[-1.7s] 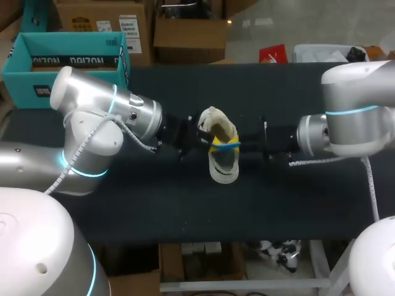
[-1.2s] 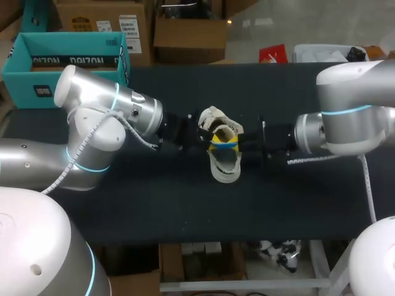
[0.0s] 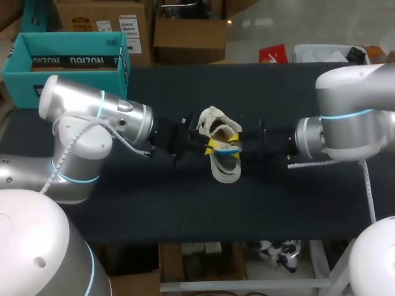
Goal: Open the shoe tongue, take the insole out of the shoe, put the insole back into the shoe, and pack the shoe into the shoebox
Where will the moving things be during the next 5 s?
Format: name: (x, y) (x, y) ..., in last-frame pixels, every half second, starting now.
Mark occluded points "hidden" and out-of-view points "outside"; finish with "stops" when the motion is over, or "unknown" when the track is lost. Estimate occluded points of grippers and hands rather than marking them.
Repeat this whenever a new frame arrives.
robot's left gripper: (213, 146) (215, 146) (215, 147) (215, 144) (216, 145) (216, 145) (219, 147) (215, 145) (219, 146) stops

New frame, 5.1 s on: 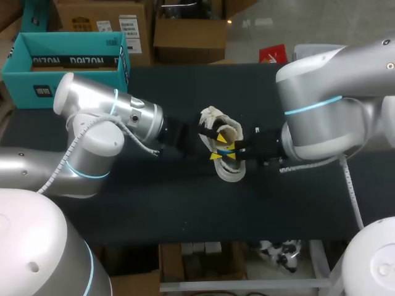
robot's left gripper: (220, 147) (210, 139) (200, 133) (197, 131) (191, 127) (190, 125) (192, 125) (194, 125) (196, 128) (200, 129) (204, 131)
robot's right gripper: (233, 154) (231, 163) (232, 163) (232, 154) (226, 156) (227, 163) (228, 148) (242, 135) (261, 127) (269, 122) (279, 111)

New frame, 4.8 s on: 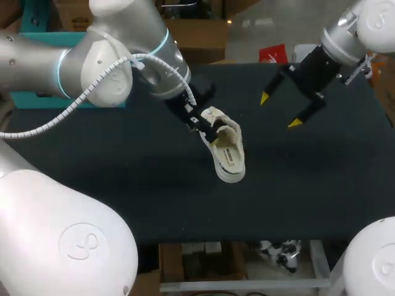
black and white canvas shoe: (223, 144) (223, 144) (223, 144) (223, 144) (223, 144) (222, 143) (215, 132) (192, 91) (156, 49) (109, 38) (73, 28)
white insole with blue underside: (223, 148) (223, 148) (223, 148) (223, 148) (223, 148) (223, 147) (215, 135) (192, 95) (156, 54) (108, 44) (72, 33)
robot's left gripper: (203, 131) (201, 138) (203, 138) (202, 142) (209, 139) (209, 137) (207, 123) (181, 74) (144, 30) (93, 15) (57, 7)
robot's right gripper: (280, 113) (295, 108) (295, 102) (301, 95) (305, 97) (305, 99) (304, 99) (305, 99) (306, 96) (298, 89) (297, 91)

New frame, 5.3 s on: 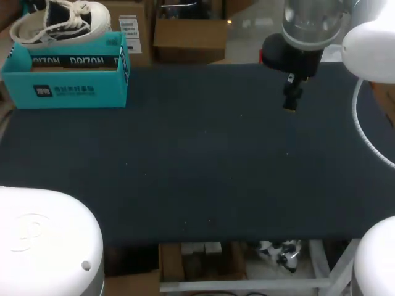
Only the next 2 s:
black and white canvas shoe: (62, 23) (54, 31) (64, 50) (72, 59) (74, 65)
white insole with blue underside: (61, 28) (54, 36) (64, 54) (72, 63) (74, 70)
robot's left gripper: (47, 4) (42, 12) (54, 31) (63, 41) (67, 51)
robot's right gripper: (297, 91) (297, 91) (291, 95) (292, 103) (295, 108)

